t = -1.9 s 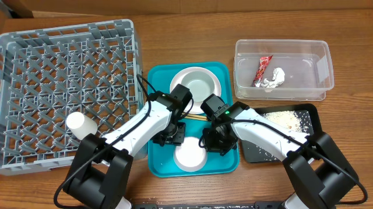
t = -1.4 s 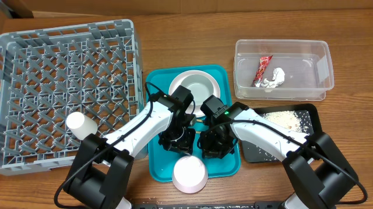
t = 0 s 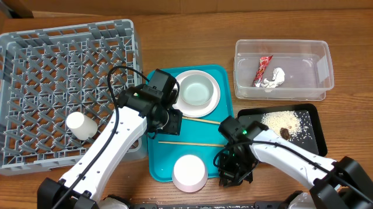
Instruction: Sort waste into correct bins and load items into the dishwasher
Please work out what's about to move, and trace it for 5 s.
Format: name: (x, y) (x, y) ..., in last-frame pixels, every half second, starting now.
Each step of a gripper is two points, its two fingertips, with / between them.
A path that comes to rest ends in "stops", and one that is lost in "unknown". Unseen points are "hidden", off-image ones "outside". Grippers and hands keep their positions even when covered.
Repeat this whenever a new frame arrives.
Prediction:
pink bowl: (190, 174) (190, 174) (190, 174) (189, 173) (189, 172) (185, 174) (183, 177) (178, 176) (173, 172) (172, 170) (172, 170)
robot's left gripper: (164, 127)/(179, 128) (165, 126)/(181, 128) (165, 127)/(180, 128) (170, 141)/(184, 144) (168, 148)/(182, 151) (167, 152)/(180, 154) (168, 153)/(181, 156) (168, 153)/(181, 155) (167, 151)/(183, 154) (151, 145)/(169, 143) (148, 169)/(166, 163)
robot's right gripper: (221, 185)/(223, 186) (214, 187)/(215, 188) (208, 191)/(208, 191) (208, 189)/(209, 189) (205, 187)/(206, 188) (204, 186)/(205, 187) (202, 185)/(202, 185) (193, 184)/(194, 185) (187, 180)/(191, 182) (203, 168)/(209, 169) (210, 148)/(216, 148)

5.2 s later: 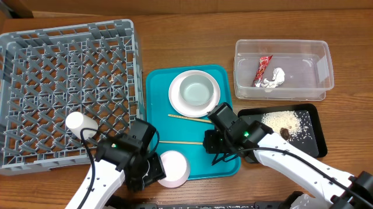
pink bowl: (172, 170) (173, 170) (173, 170) (173, 171) (177, 176) (181, 181) (184, 185) (185, 185) (184, 185) (170, 185) (161, 183)
teal tray: (192, 122) (192, 122) (192, 122) (192, 122) (194, 122) (196, 121) (198, 121) stops
wooden chopstick: (192, 143) (192, 143) (192, 143) (192, 143) (195, 142) (197, 142) (199, 141) stops
robot's left gripper: (149, 182)/(164, 175) (148, 194)/(158, 188) (145, 196)/(155, 189) (145, 198)/(155, 192) (147, 194)/(158, 188) (152, 186)/(163, 181) (152, 185)/(164, 181) (152, 185)/(164, 181) (152, 185)/(165, 181) (158, 174)/(170, 170) (155, 172)/(169, 170)
robot's right gripper: (205, 145)/(210, 144) (197, 152)/(202, 151) (189, 156)/(194, 155) (187, 155)/(192, 154) (184, 155)/(190, 154) (184, 160)/(191, 159) (219, 156)/(229, 157) (214, 182)/(223, 182) (205, 191)/(214, 191) (196, 193)/(206, 192) (192, 181)/(203, 180)

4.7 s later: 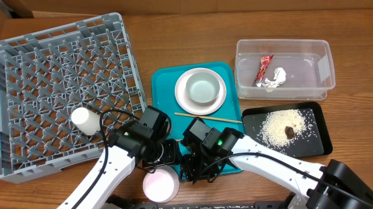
pink bowl: (161, 184) (161, 183) (160, 181) (165, 174) (170, 166) (174, 161) (178, 161) stops
white plate: (200, 92) (200, 92) (200, 92) (200, 90) (199, 87) (199, 86) stops
wooden chopstick: (209, 118) (209, 118) (209, 118) (209, 115) (209, 113) stops
wooden chopstick: (202, 140) (202, 140) (202, 140) (203, 138) (204, 136) (204, 132) (203, 126) stops
robot's left gripper: (169, 162)/(182, 160) (139, 178)/(153, 174) (134, 185)/(147, 180) (133, 185)/(146, 180) (155, 171)/(168, 168) (162, 172)/(174, 170) (163, 174)/(175, 171) stops
robot's right gripper: (180, 181)/(190, 179) (193, 178)/(206, 177) (188, 186)/(200, 185) (187, 191)/(200, 190) (177, 189)/(191, 189) (181, 169)/(195, 168) (197, 142)/(211, 144) (191, 155)/(203, 158) (187, 153)/(201, 158) (183, 148)/(199, 157) (180, 149)/(191, 157)

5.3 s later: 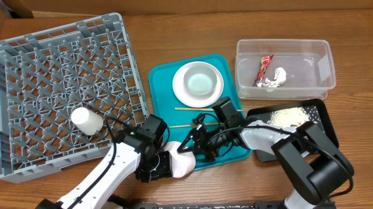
pink bowl: (178, 160) (182, 171) (181, 178) (180, 185) (180, 187) (180, 188) (170, 181) (123, 81) (109, 79) (99, 87) (99, 90)
wooden chopstick: (203, 124) (211, 122) stops
black tray with rice: (292, 130) (304, 125) stops
robot's left gripper: (159, 178)/(172, 175) (153, 171)/(167, 169) (152, 158)/(166, 156) (150, 157)/(169, 155) (167, 159)/(186, 165) (187, 182)/(201, 189) (188, 186)/(188, 186) (135, 82)/(135, 82) (108, 77)/(108, 77) (90, 97)/(95, 83) (144, 85)/(164, 85)
robot's right gripper: (178, 153)/(187, 161) (178, 168)/(180, 170) (177, 170)/(179, 171) (203, 166)/(213, 166) (240, 147)/(253, 150) (249, 146)/(262, 150) stops

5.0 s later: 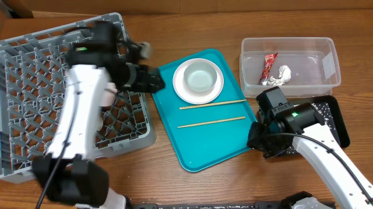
pink bowl: (99, 90) (97, 90) (97, 90) (97, 90) (96, 94) (95, 101) stops
teal tray: (202, 110) (202, 110) (202, 110) (202, 110) (202, 110) (202, 110) (202, 110) (202, 110) (196, 111) (190, 111) (189, 111)
wooden chopstick: (213, 105) (213, 105) (213, 105) (213, 105) (213, 105) (213, 105) (213, 105) (213, 105) (206, 107) (201, 109) (200, 109)
wooden chopstick: (211, 122) (211, 122) (211, 122) (211, 122) (211, 122) (211, 122) (211, 122) (211, 122) (202, 125) (194, 126) (192, 126)
white cup: (87, 121) (87, 121) (87, 121) (87, 121) (82, 123) (74, 127) stops
robot's left gripper: (144, 85)/(164, 85) (150, 115)/(150, 115) (142, 120)/(142, 120) (159, 103)/(159, 103) (146, 124)/(146, 124) (145, 120)/(146, 120) (195, 126)/(195, 126) (183, 157)/(183, 157) (164, 150)/(164, 150) (151, 139)/(151, 139) (158, 118)/(166, 116)
robot's right gripper: (248, 145)/(261, 149) (248, 145)/(261, 149) (248, 145)/(261, 149) (248, 145)/(261, 149) (248, 141)/(259, 144) (253, 138)/(264, 140) (253, 139)/(264, 141) (253, 140)/(264, 142) (253, 140)/(265, 143) (253, 140)/(265, 143) (249, 139)/(269, 143)

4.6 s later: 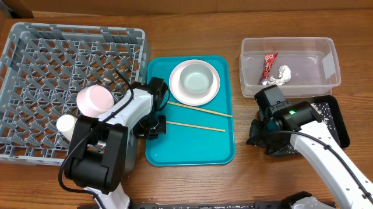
wooden chopstick: (200, 109) (200, 109) (200, 109) (194, 117) (158, 118) (119, 104) (124, 114) stops
wooden chopstick: (192, 126) (192, 126) (191, 127) (183, 130) (176, 134) (177, 139) (177, 139) (177, 139) (175, 139) (171, 130) (157, 103)
robot's left gripper: (151, 138)/(151, 138) (164, 117)/(175, 114) (189, 129)/(200, 124) (187, 131)/(187, 131) (158, 108)/(159, 108) (120, 93)/(120, 93) (125, 95)/(147, 98) (163, 131)/(181, 126) (169, 143)/(184, 137) (177, 139)/(177, 139) (156, 100)/(156, 100)

